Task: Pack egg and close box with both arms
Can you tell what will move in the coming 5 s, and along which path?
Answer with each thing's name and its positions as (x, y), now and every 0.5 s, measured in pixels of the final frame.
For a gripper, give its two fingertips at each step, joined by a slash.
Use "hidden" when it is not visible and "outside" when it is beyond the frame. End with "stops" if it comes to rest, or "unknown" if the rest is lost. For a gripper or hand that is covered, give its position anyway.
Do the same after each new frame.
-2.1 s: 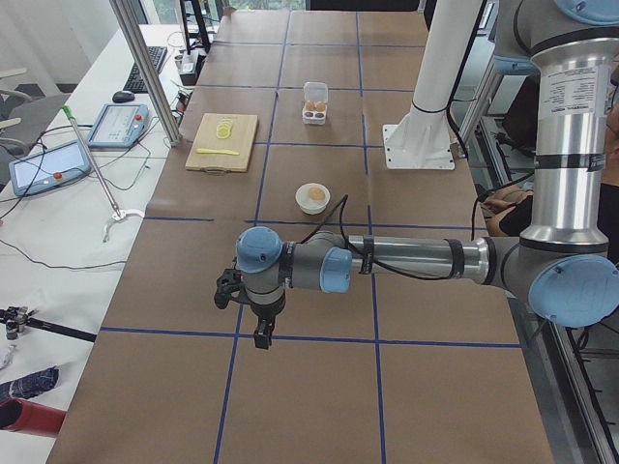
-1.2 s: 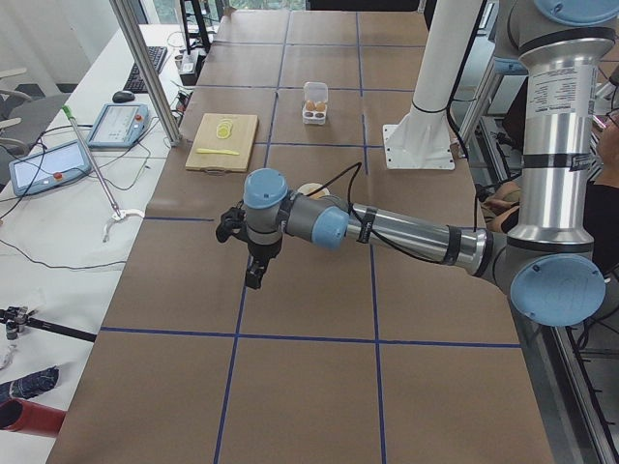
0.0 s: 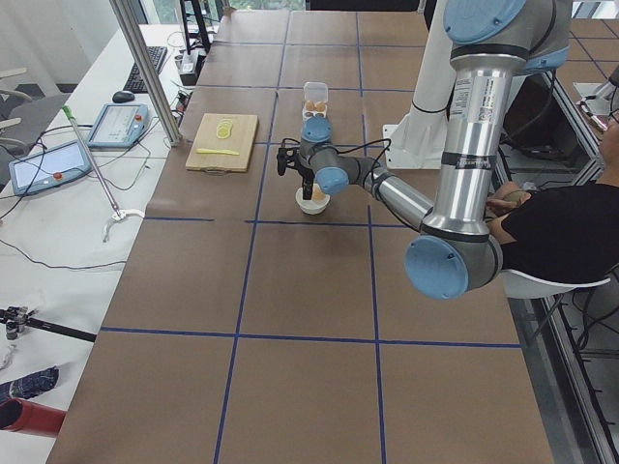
brown egg: (316, 193) (316, 194) (315, 195) (314, 195) (313, 195) (313, 196) (313, 195) (312, 192) (312, 168) (313, 140) (313, 111)
robot's left gripper: (306, 199)/(307, 178) (308, 200)/(308, 182) (312, 201)/(313, 185) (315, 203)/(315, 188) (318, 204)/(319, 189) (319, 204)/(320, 191) (319, 203)/(320, 193) (319, 199)/(319, 189) (313, 184)/(313, 174) (307, 141)/(307, 131) (319, 119)/(319, 109)

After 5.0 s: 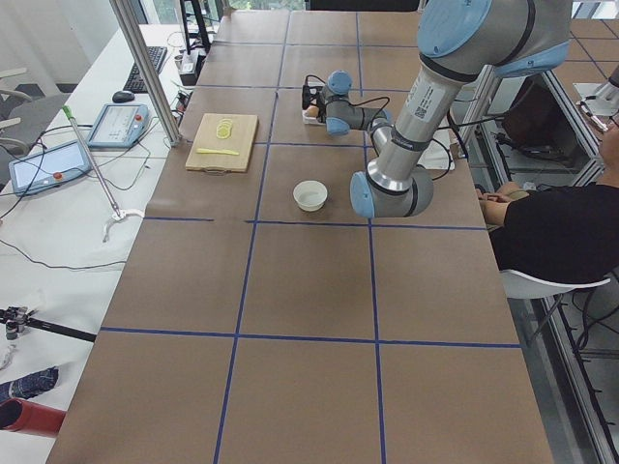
robot's left gripper: (319, 119)/(319, 109) (319, 108)/(319, 98) (316, 111)/(316, 98) (314, 116)/(315, 95) (300, 119)/(302, 98) (269, 130)/(273, 109) (245, 160)/(254, 139) (238, 187)/(251, 166) (230, 218)/(245, 196) (226, 249)/(243, 226) (228, 294)/(244, 265)
robot's right gripper: (309, 4)/outside (308, 4)/outside (308, 4)/outside (307, 7)/(310, 1) (302, 32)/(305, 27) (311, 69)/(312, 67) (321, 86)/(321, 86) (319, 101)/(319, 101) (311, 99)/(311, 99) (291, 73)/(294, 66) (293, 29)/(294, 20)

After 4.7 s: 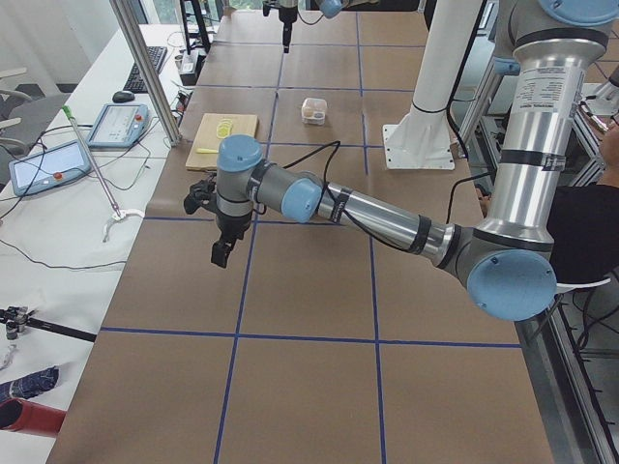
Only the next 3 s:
robot's left gripper: (223, 267)/(239, 241) (241, 312)/(254, 282) (255, 329)/(266, 297) stops
robot's right gripper: (289, 54)/(291, 44) (299, 18)/(300, 10) (308, 11)/(309, 4) (312, 13)/(314, 5) (309, 12)/(310, 4) stops

